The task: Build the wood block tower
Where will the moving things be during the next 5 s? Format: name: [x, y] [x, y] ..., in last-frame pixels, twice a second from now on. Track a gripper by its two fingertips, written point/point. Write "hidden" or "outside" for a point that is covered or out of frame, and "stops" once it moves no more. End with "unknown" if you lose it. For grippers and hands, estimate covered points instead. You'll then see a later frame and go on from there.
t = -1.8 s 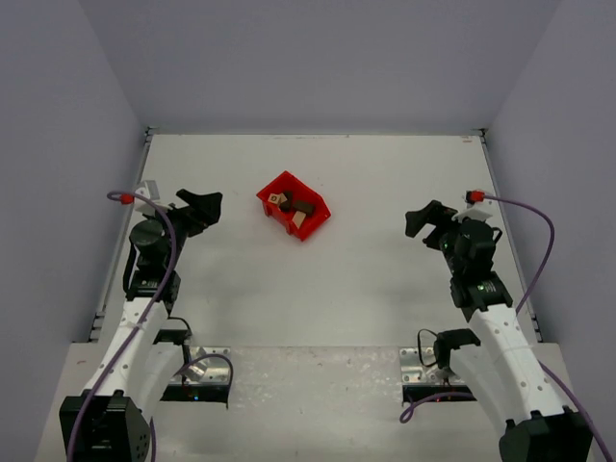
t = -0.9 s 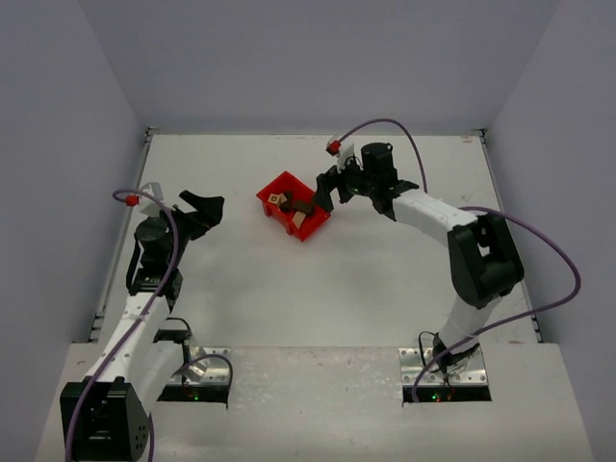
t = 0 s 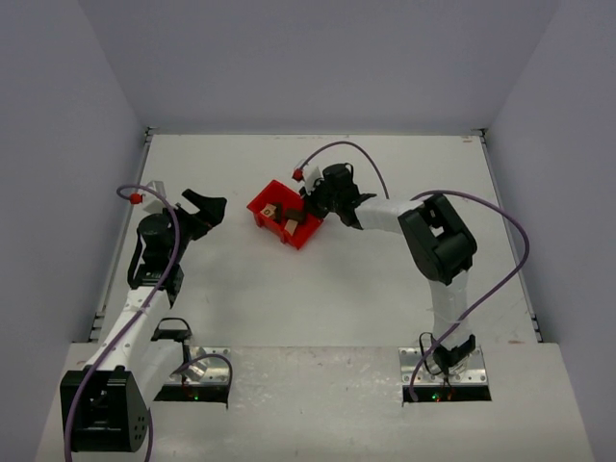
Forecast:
red plastic bin: [285, 215] [305, 215] [325, 209] [344, 203] [339, 206] [342, 205] [365, 177] [409, 161] [417, 143] [354, 145] [327, 150]
long light wood plank: [292, 225] [315, 230] hidden hidden hidden [315, 246] stops
dark wood arch block: [279, 216] [303, 218] hidden hidden hidden [296, 247] stops
dark wood rectangular block: [295, 216] [317, 221] hidden hidden [307, 221] [302, 226] stops
light wood cube: [268, 211] [291, 215] [309, 210] [328, 205] [301, 225] [292, 231] stops
light wood cube: [271, 208] [295, 207] hidden hidden hidden [312, 222] stops
small flat light wood block: [273, 218] [297, 222] hidden hidden hidden hidden [322, 230] stops
small dark wood wedge: [278, 206] [301, 209] hidden hidden hidden hidden [321, 218] stops
robot's right gripper: [306, 207]/[307, 206] [333, 204]/[335, 202] [368, 196]/[368, 194] [352, 199]/[352, 197] [341, 204]/[341, 202] [342, 204]/[341, 202] [381, 181]/[382, 180] [432, 169]/[435, 169] [433, 155]/[435, 155] [376, 151]/[379, 151] [336, 158]/[361, 156]

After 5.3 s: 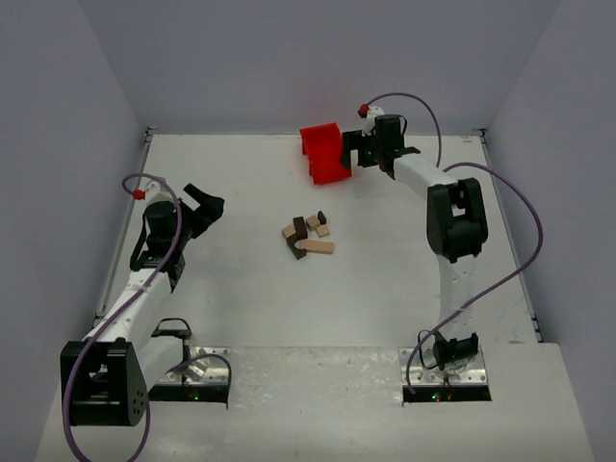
long light wood plank: [315, 246] [315, 246] [315, 246] [315, 246] [317, 248] [321, 249] [325, 244] [323, 263] [337, 264] [372, 227] hidden
robot's left gripper: [198, 216]/[222, 200] [239, 220]/[264, 211] [255, 230]/[282, 222] [247, 231]/[275, 222] [244, 232]/[273, 223] [243, 232]/[273, 223] [242, 232]/[272, 224] [243, 232]/[272, 224] [244, 232]/[274, 225] [248, 226]/[278, 219] [248, 226]/[278, 219]
robot's right gripper: [341, 159]/[366, 156] [331, 220]/[351, 202] [335, 261]/[353, 239] [322, 257]/[337, 236] [320, 260]/[323, 253] [329, 256]/[332, 250] [331, 256]/[334, 249] [332, 278]/[333, 271] [344, 269]/[346, 262] [382, 236]/[388, 234] [374, 247]/[380, 245]

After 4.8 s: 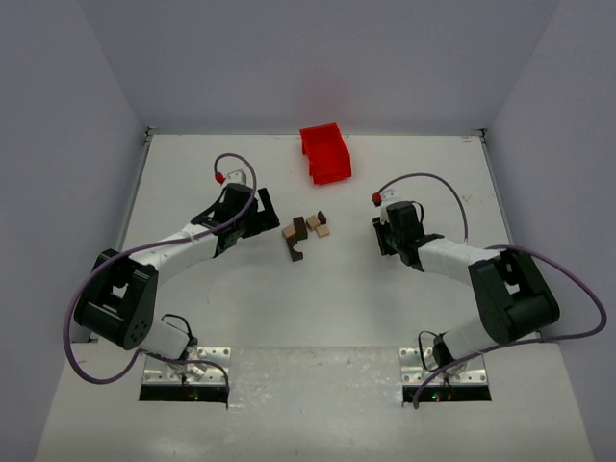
dark wood arch block: [295, 248] [295, 248] [295, 248] [295, 248] [295, 248] [293, 249] [304, 247] [321, 238] [321, 238] [322, 228] [342, 202]
robot's left gripper: [248, 226]/[278, 219] [249, 226]/[278, 219] [249, 226]/[278, 219] [260, 229]/[289, 223] [280, 244]/[299, 243] [292, 248]/[293, 248] [307, 244]/[309, 244] [322, 235]/[324, 236] [323, 237]/[324, 237] [321, 236]/[325, 237] [310, 223]/[331, 233]
robot's right gripper: [380, 243]/[387, 241] [370, 249]/[377, 246] [366, 248]/[382, 240] [360, 245]/[387, 234] [366, 245]/[395, 236] [365, 245]/[394, 236] [347, 242]/[371, 235] [323, 235]/[342, 237] [321, 227]/[331, 229] [320, 226]/[325, 227] [336, 193]/[343, 192]

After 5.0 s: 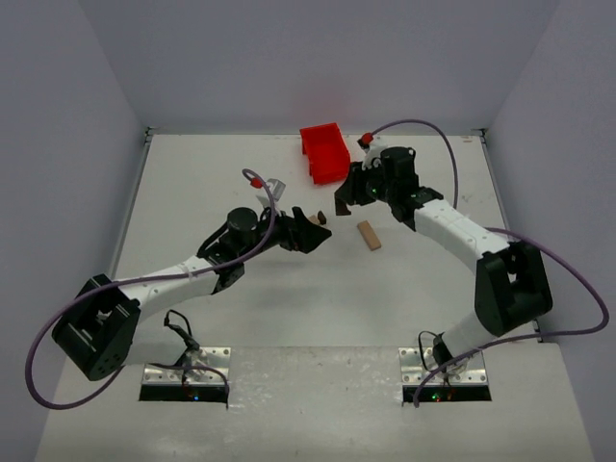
dark wood arch block: [342, 202] [363, 218] [372, 232] stops
robot's left gripper: [310, 223]/[331, 233] [283, 212]/[310, 214] [262, 208]/[290, 207] [261, 211]/[289, 211] stops
robot's right gripper: [336, 193]/[343, 192] [355, 211]/[361, 208] [363, 224]/[370, 221] [363, 224]/[369, 221] [362, 226]/[369, 223] [362, 226]/[368, 223] [361, 225]/[367, 222] [361, 226]/[367, 222] [361, 226]/[367, 223] [353, 230]/[376, 220] [352, 232]/[378, 220]

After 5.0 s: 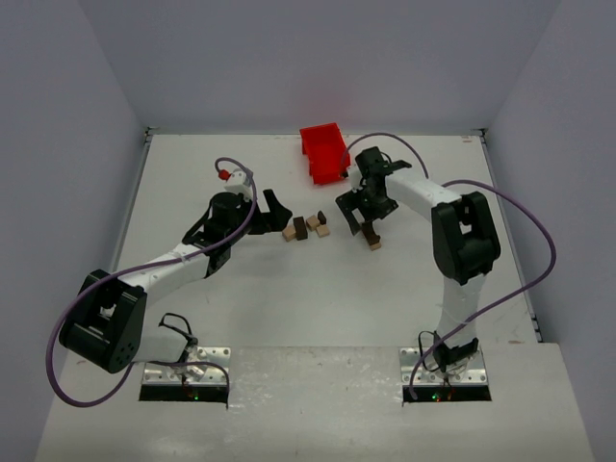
dark wood rectangular block: [300, 228] [300, 228] hidden hidden hidden hidden hidden [299, 229] [302, 228] [362, 213] [367, 222]
robot's left gripper: [264, 212]/[291, 212] [254, 216]/[282, 211] [246, 221]/[274, 212] [241, 221]/[270, 211] [239, 221]/[268, 212] [240, 223]/[269, 213] [240, 222]/[269, 213] [240, 222]/[269, 213] [242, 221]/[270, 212] [246, 206]/[275, 199] [242, 209]/[272, 201]
robot's right gripper: [353, 232]/[378, 220] [336, 234]/[362, 217] [301, 252]/[327, 236] [288, 233]/[315, 222] [295, 232]/[316, 224] [293, 233]/[310, 226] [291, 228]/[303, 223] [294, 229]/[303, 226] [301, 229]/[308, 225] [361, 211]/[369, 209] [367, 225]/[375, 223]

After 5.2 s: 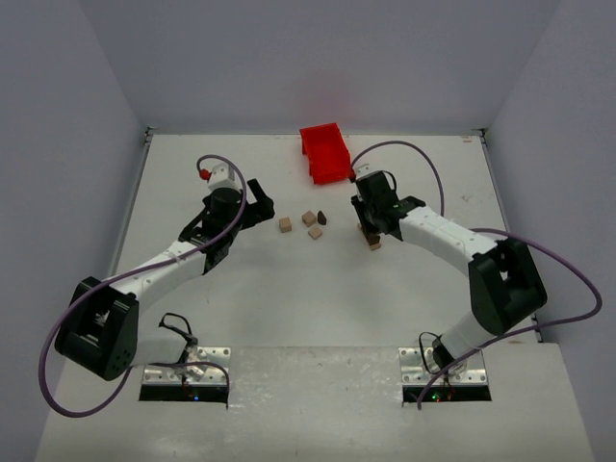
robot's right gripper: [367, 224]/[375, 221] [368, 226]/[376, 223] [367, 228]/[375, 225] [367, 229]/[375, 226] [366, 229]/[375, 226] [365, 227]/[375, 224] [364, 227]/[377, 223] [360, 226]/[382, 220] [363, 229]/[389, 222] stops

